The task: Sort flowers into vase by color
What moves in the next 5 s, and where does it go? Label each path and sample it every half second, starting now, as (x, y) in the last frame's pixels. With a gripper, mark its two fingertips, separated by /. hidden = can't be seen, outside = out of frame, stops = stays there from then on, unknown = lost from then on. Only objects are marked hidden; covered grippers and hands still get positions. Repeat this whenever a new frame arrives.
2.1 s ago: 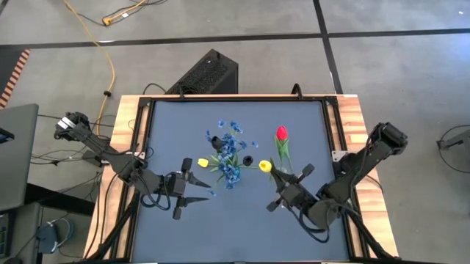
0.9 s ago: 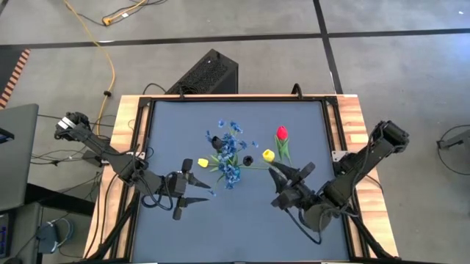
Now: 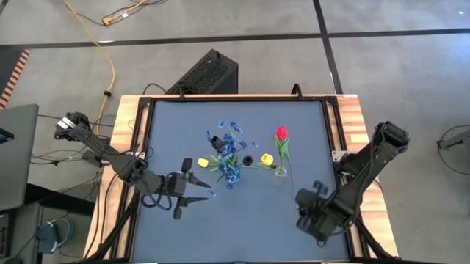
red tulip: (286, 158) (286, 158) (286, 158) (286, 158) (290, 155) (294, 152) (298, 150) (300, 134) (297, 132) (284, 153) (282, 172)
robot's right gripper: (297, 210)/(300, 203) (303, 178)/(309, 174) (293, 163)/(299, 160) (289, 164)/(294, 160) (290, 165)/(295, 161) (299, 162)/(302, 161) (306, 156)/(306, 156) (301, 148)/(301, 148) (302, 142)/(302, 142) (293, 158)/(293, 158) (278, 183)/(278, 183)

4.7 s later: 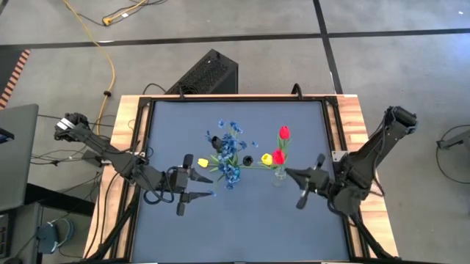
red tulip: (279, 161) (284, 180) (283, 169) (283, 166) (277, 157) (277, 150) stops
yellow tulip: (225, 165) (225, 165) (225, 165) (225, 165) (225, 165) (225, 165) (225, 165) (225, 165) (225, 165) (223, 164) (215, 166)
robot's left gripper: (213, 182)/(211, 193) (213, 183)/(211, 193) (213, 183)/(211, 193) (212, 183)/(211, 193) (212, 183)/(211, 193) (210, 184)/(209, 193) (203, 178)/(203, 187) (207, 163)/(207, 171) (213, 161)/(214, 169) (215, 162)/(215, 169) (201, 162)/(201, 163)
robot's right gripper: (286, 168)/(286, 168) (279, 178)/(279, 178) (284, 162)/(284, 162) (283, 160)/(283, 160) (282, 159)/(286, 154) (292, 164)/(299, 154) (298, 183)/(302, 171) (295, 183)/(299, 171) stops

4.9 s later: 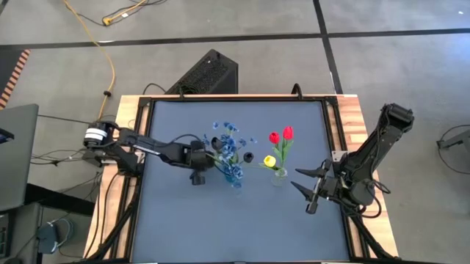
yellow tulip: (220, 163) (193, 177) (173, 196) (201, 223) (213, 228) (216, 224) (218, 221) (221, 218) (223, 221) (225, 224) (221, 232)
robot's left gripper: (206, 163)/(206, 164) (178, 168)/(178, 168) (161, 197)/(161, 197) (184, 221)/(184, 221) (196, 224)/(196, 224) (206, 223)/(206, 223) (207, 219)/(207, 220) (209, 216)/(209, 216) (212, 212)/(212, 212) (210, 205)/(207, 213) (206, 197)/(203, 208)
robot's right gripper: (292, 182)/(296, 170) (292, 182)/(296, 170) (291, 193)/(292, 180) (282, 219)/(281, 206) (270, 237)/(269, 223) (255, 231)/(256, 218) (250, 231)/(251, 219) (255, 225)/(258, 216) (259, 225)/(259, 224) (268, 230)/(268, 230) (270, 233)/(270, 232)

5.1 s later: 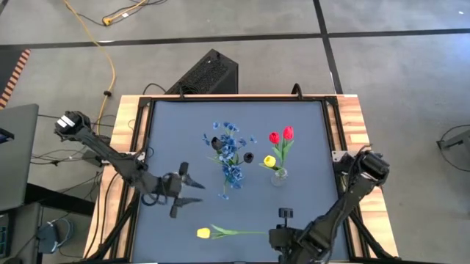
yellow tulip: (221, 232) (234, 212) (227, 238) (221, 233) (217, 232) (224, 218) (229, 208) (245, 199) (264, 190) (283, 180) (286, 163)
robot's left gripper: (205, 190)/(203, 200) (210, 193)/(208, 204) (239, 218)/(236, 229) (248, 226)/(243, 237) (247, 230)/(245, 235) (246, 232)/(246, 232) (244, 224)/(244, 224) (246, 218)/(246, 218) (247, 216)/(247, 217) (246, 210)/(244, 220) (245, 211)/(243, 221)
robot's right gripper: (270, 233)/(270, 232) (270, 223)/(270, 222) (252, 234)/(252, 233) (250, 232)/(250, 231) (248, 230)/(248, 229) (249, 231)/(248, 225) (248, 227)/(247, 216) (245, 224)/(244, 215) (245, 220)/(245, 219) (276, 195)/(276, 194) (284, 162)/(284, 161)

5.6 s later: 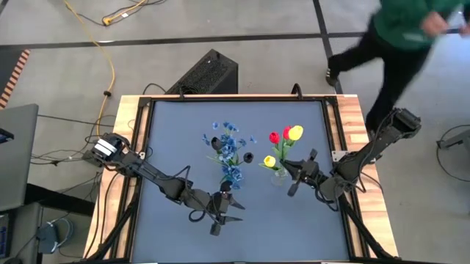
red tulip: (277, 150) (273, 151) (272, 159) (279, 152) stops
yellow tulip: (290, 142) (288, 149) (290, 167) (291, 166) (291, 170) (293, 175) (298, 178) stops
robot's left gripper: (244, 209)/(242, 219) (243, 209)/(241, 219) (243, 209)/(241, 219) (241, 213)/(239, 223) (240, 214)/(238, 224) (240, 214)/(238, 224) (237, 215)/(235, 224) (223, 207)/(221, 217) (207, 192)/(205, 198) (198, 168)/(198, 170) (194, 161)/(194, 161)
robot's right gripper: (281, 160)/(281, 160) (279, 164)/(280, 164) (278, 174)/(279, 172) (280, 172)/(281, 170) (282, 172)/(283, 169) (285, 176)/(287, 167) (297, 189)/(298, 181) (301, 205)/(301, 201) (293, 198)/(293, 197) (291, 191)/(291, 191) (292, 182)/(292, 181)

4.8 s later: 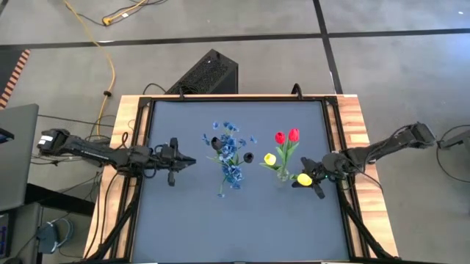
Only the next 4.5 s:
robot's left gripper: (196, 162)/(196, 162) (191, 158)/(191, 159) (187, 156)/(187, 156) stops
robot's right gripper: (293, 186)/(292, 186) (291, 179)/(291, 179) stops

